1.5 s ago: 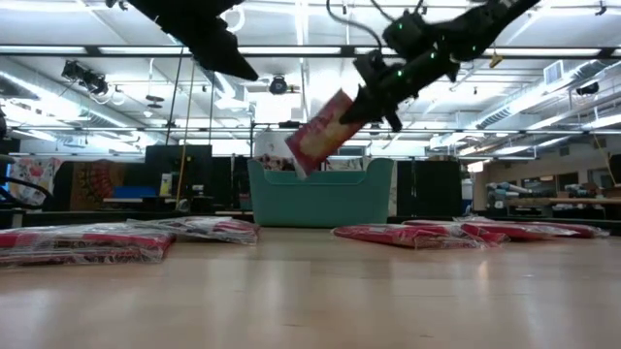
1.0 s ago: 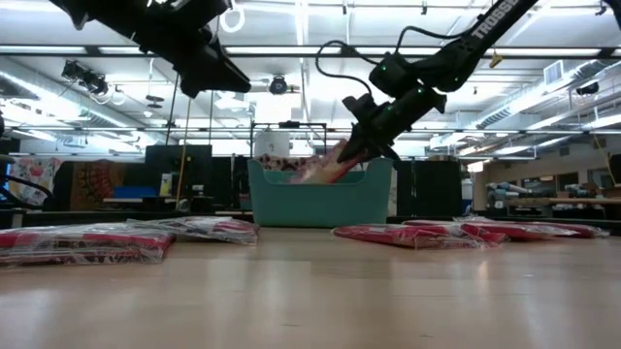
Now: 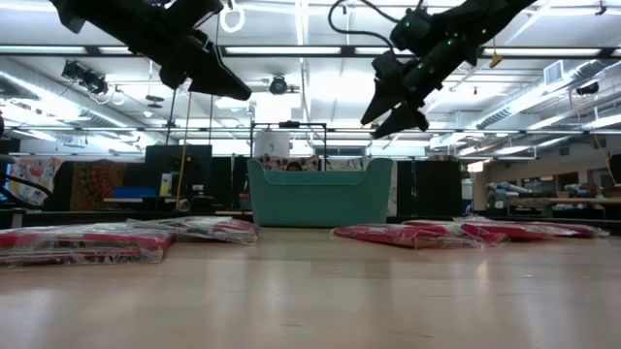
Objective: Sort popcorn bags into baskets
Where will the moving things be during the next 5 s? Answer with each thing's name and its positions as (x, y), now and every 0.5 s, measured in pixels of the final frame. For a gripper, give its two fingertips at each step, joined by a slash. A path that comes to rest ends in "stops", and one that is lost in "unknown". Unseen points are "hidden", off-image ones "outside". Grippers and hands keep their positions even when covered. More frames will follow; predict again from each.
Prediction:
red popcorn bag: (80, 244) (80, 244) (80, 244) (81, 244) (86, 244) (92, 244) (103, 244) (132, 245) (163, 246) stops
red popcorn bag: (192, 230) (192, 230) (192, 230) (193, 230) (197, 230) (201, 230) (205, 230) (212, 230) (221, 231) stops
robot's left gripper: (251, 94)/(252, 97) (234, 144)/(232, 145) (193, 171)/(191, 170) (140, 170)/(141, 159) (83, 201)/(72, 199) (48, 230)/(0, 245) (76, 237)/(45, 252) (71, 229)/(69, 230) (145, 172)/(145, 172) (118, 206)/(109, 211) (104, 225)/(96, 229)
robot's right gripper: (362, 122)/(374, 136) (357, 107)/(363, 117) (359, 131)/(359, 135) (345, 169)/(337, 166) (292, 199)/(287, 192) (278, 190)/(275, 184) (281, 192)/(278, 189) (286, 194)/(279, 189) (278, 148)/(259, 132) (293, 176)/(274, 158) (296, 178)/(274, 160)

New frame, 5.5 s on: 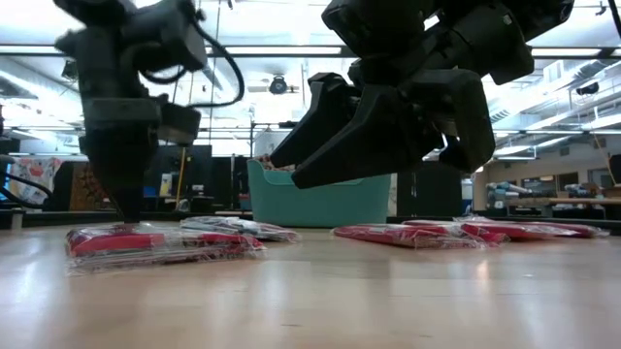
red popcorn bag: (164, 246) (168, 247) (175, 233) (183, 219) (190, 206) (193, 203) (193, 197) (289, 170) (322, 117) (333, 129) (336, 145)
red popcorn bag: (222, 231) (229, 231) (238, 231) (248, 231) (257, 232) stops
robot's left gripper: (130, 227)/(132, 224) (132, 237)/(135, 227) (137, 233)/(137, 232) (174, 167)/(174, 167) (193, 138)/(193, 138) (205, 134)/(205, 134) (207, 132)/(206, 130) (212, 113)/(209, 102) (228, 128)/(224, 121) (249, 140)/(240, 135) (229, 162)/(224, 157)
robot's right gripper: (296, 178)/(274, 160) (295, 176)/(273, 159) (294, 176)/(273, 158) (265, 136)/(252, 141) (265, 148)/(265, 172) (231, 169)/(235, 198) (226, 174)/(226, 179) (299, 145)/(299, 146) (331, 98)/(332, 97) (337, 124)/(338, 122) (342, 149)/(343, 147)

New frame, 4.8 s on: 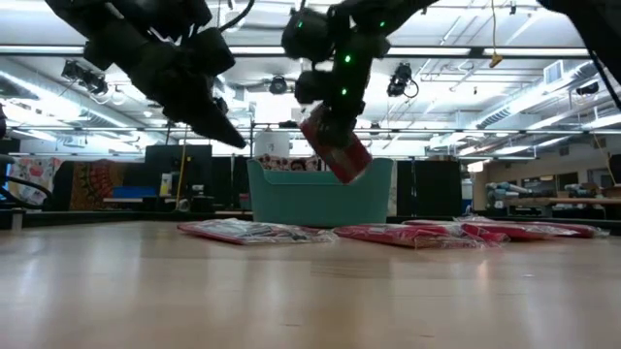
red popcorn bag: (257, 232) (257, 232) (257, 232) (257, 232) (257, 232) (257, 232) (258, 232) (259, 232) (260, 232) (260, 231) (251, 221)
robot's left gripper: (245, 146)/(239, 139) (220, 162)/(216, 159) (216, 164)/(212, 161) (212, 167)/(208, 164) (197, 180)/(190, 177) (190, 177)/(173, 181) (210, 189)/(188, 201) (224, 210)/(194, 232) (223, 220)/(191, 242) (210, 233)/(193, 243) (201, 226)/(200, 227)
robot's right gripper: (339, 137)/(339, 136) (338, 167)/(341, 161) (336, 163)/(341, 155) (333, 170)/(338, 163) (351, 151)/(357, 147) (357, 151)/(361, 148) (345, 147)/(349, 143) (342, 143)/(344, 142) (342, 136)/(342, 136) (342, 134)/(342, 134) (351, 125)/(343, 123)

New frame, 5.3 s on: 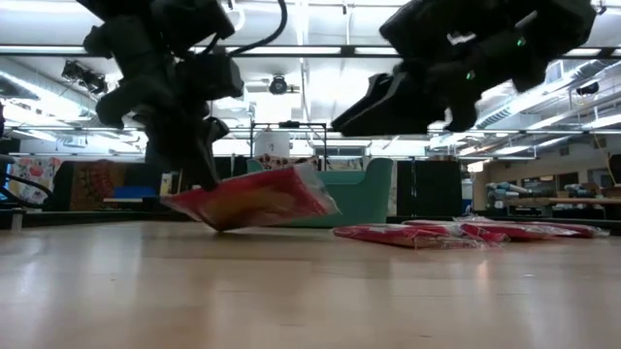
red popcorn bag: (251, 198) (253, 197) (258, 202) (285, 171) (295, 129) (311, 143) (321, 175) (322, 183) stops
red popcorn bag: (415, 236) (415, 236) (415, 236) (415, 236) (415, 236) (415, 236) (415, 236) (415, 236) (415, 236) (413, 236) (332, 240)
robot's left gripper: (214, 192)/(213, 192) (218, 187)/(218, 187) (224, 178)/(221, 177) (209, 148)/(204, 151) (197, 152)/(192, 156) (195, 153)/(190, 158) (195, 154)/(190, 158) (200, 150)/(196, 154) (229, 133)/(225, 138) (237, 136)/(231, 142) (223, 147)/(211, 151)
robot's right gripper: (341, 133)/(332, 128) (298, 181)/(291, 162) (290, 194)/(290, 190) (319, 139)/(319, 139) (329, 89)/(329, 89) (334, 125)/(334, 125) (346, 158)/(348, 159) (360, 142)/(365, 143) (368, 146)/(369, 146) (413, 222)/(409, 217) (306, 207)/(303, 205)

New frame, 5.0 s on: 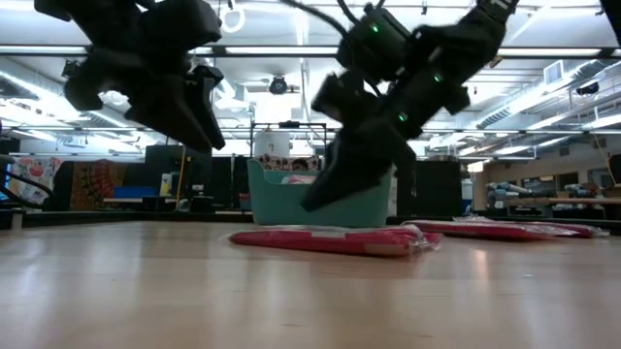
red popcorn bag: (332, 240) (332, 240) (332, 240) (334, 238) (336, 235) (340, 212) (350, 198) (348, 196) (347, 179) (325, 147) (317, 148)
robot's left gripper: (223, 147)/(211, 151) (231, 170)/(214, 177) (273, 180)/(248, 199) (278, 223)/(252, 253) (262, 245)/(259, 248) (278, 203)/(278, 204) (304, 160)/(304, 160) (296, 154)/(295, 153) (260, 162)/(256, 165) (220, 157)/(216, 158) (209, 157)/(204, 157)
robot's right gripper: (306, 207)/(303, 205) (350, 184)/(345, 182) (363, 198)/(359, 195) (362, 189)/(356, 186) (355, 161)/(346, 159) (349, 138)/(341, 137) (363, 183)/(355, 173) (363, 188)/(361, 185) (368, 173)/(366, 171) (336, 116)/(336, 115) (322, 128)/(323, 129)

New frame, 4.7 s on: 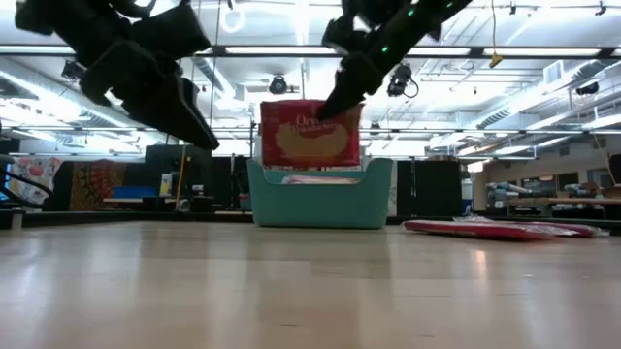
red popcorn bag: (310, 134) (321, 158) (329, 178) stops
red popcorn bag: (488, 230) (488, 230) (488, 230) (488, 230) (492, 231) (500, 235) (506, 238) stops
red popcorn bag: (534, 228) (534, 228) (534, 228) (534, 228) (520, 228) (487, 229) (457, 230) (450, 230) stops
robot's left gripper: (219, 148)/(214, 149) (210, 154)/(205, 154) (217, 149)/(212, 148) (219, 149)/(215, 148) (218, 150)/(213, 149) (217, 148)/(211, 147) (221, 141)/(215, 139) (229, 134)/(223, 131) (240, 137)/(238, 134) stops
robot's right gripper: (318, 117)/(318, 117) (331, 151)/(332, 152) (348, 168)/(352, 168) (380, 143)/(387, 140) (446, 188)/(454, 183) (477, 230)/(490, 225) (380, 165)/(384, 182) (413, 171)/(417, 177) (410, 198)/(414, 196) (398, 214)/(404, 207) (385, 225)/(393, 217)

